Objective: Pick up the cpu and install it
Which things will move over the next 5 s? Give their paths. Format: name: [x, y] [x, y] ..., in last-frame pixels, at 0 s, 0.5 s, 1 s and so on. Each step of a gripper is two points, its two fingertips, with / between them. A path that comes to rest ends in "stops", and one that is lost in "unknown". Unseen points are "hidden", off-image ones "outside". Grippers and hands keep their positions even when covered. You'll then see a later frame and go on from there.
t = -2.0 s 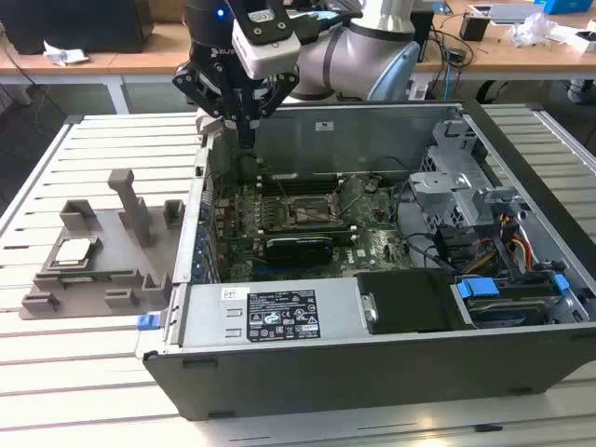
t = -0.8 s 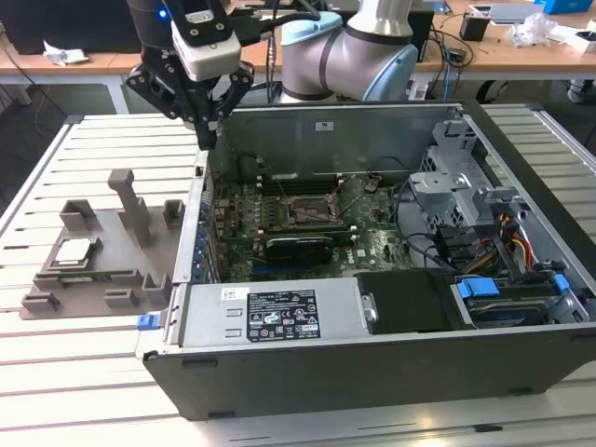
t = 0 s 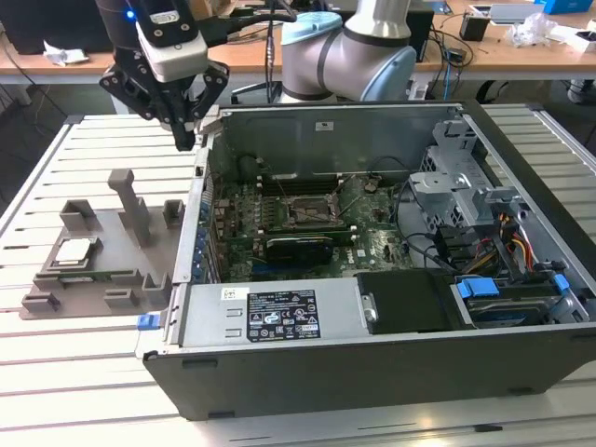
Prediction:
gripper: [189, 155]/[189, 155] [178, 155]/[177, 155] [167, 155]/[166, 155] [154, 153]/[153, 153] [135, 151]/[134, 151] [121, 149]/[121, 149] [96, 150]/[96, 150] [68, 153]/[67, 153] [42, 155]/[41, 155] [22, 157]/[21, 157] [16, 157]/[15, 157]

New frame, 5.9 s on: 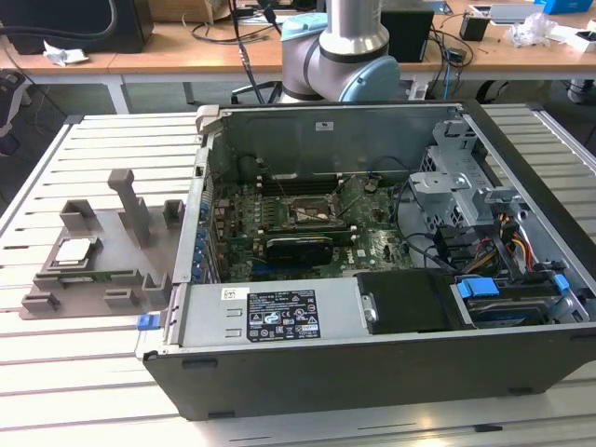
gripper: [16, 157]/[15, 157] [25, 157]/[5, 157] [35, 155]/outside [34, 160]/outside [33, 161]/outside [38, 167]/outside [40, 168]/outside [43, 173]/outside [46, 177]/outside [47, 180]/outside [49, 182]/outside

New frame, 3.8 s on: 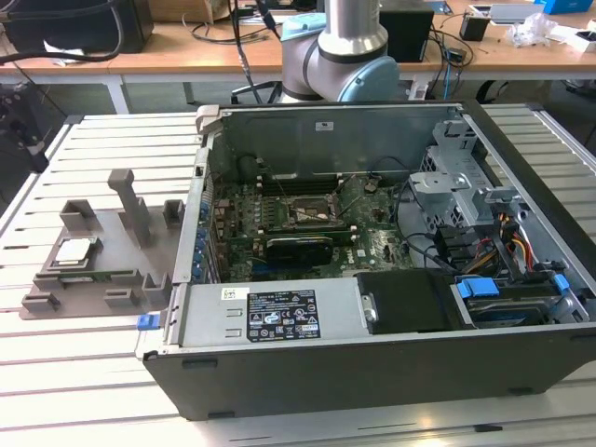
gripper: [45, 175]/outside [47, 178]/outside [48, 181]/outside [50, 184]/[1, 187] [52, 186]/[3, 190] [53, 189]/[4, 192] [55, 191]/[7, 195] [57, 194]/[9, 198] [58, 196]/[10, 200] [60, 199]/[12, 202] [61, 201]/[14, 205]

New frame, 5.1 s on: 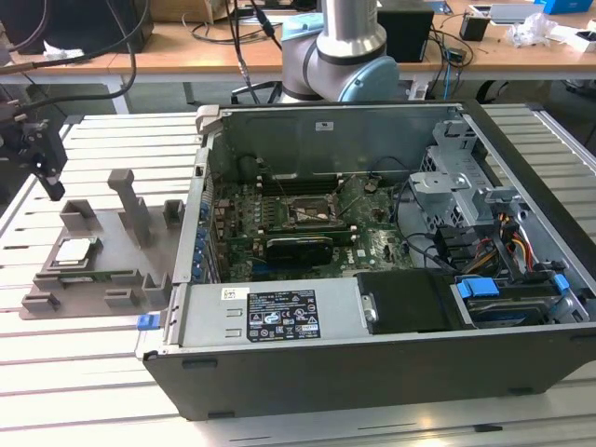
gripper: [62, 202]/[15, 205] [63, 204]/[17, 208] [65, 207]/[19, 210] [67, 209]/[21, 213] [68, 212]/[22, 215] [70, 214]/[24, 218] [71, 216]/[26, 220] [72, 218]/[27, 222] [74, 220]/[29, 224] [75, 222]/[30, 225] [76, 224]/[32, 228]

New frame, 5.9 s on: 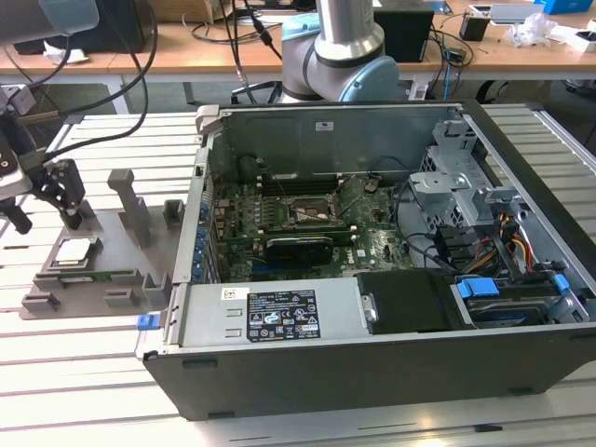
gripper: [79, 228]/[35, 231] [80, 230]/[36, 233] [81, 232]/[38, 235] [82, 234]/[39, 237] [84, 236]/[41, 240] [86, 239]/[43, 242] [89, 243]/[47, 246] [94, 245]/[53, 248] [97, 251]/[57, 254] stops

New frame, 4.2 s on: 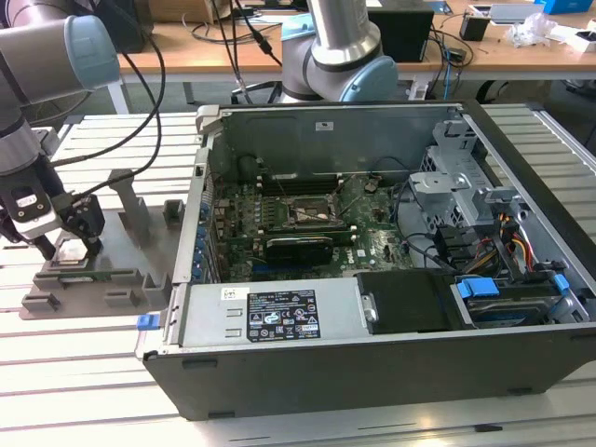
silver square CPU: [74, 250] [74, 250] [74, 250] [74, 250] [74, 250] [70, 246] [62, 237] [57, 230] [52, 223] [47, 215] [42, 208]
gripper: [98, 253]/[59, 256] [99, 254]/[59, 257] [99, 254]/[59, 257] [94, 256]/[65, 258] [94, 256]/[65, 258] [91, 251]/[62, 253] [85, 241]/[55, 244] [80, 234]/[49, 237] [77, 229]/[45, 232] [72, 221]/[39, 223] [68, 215]/[35, 217]

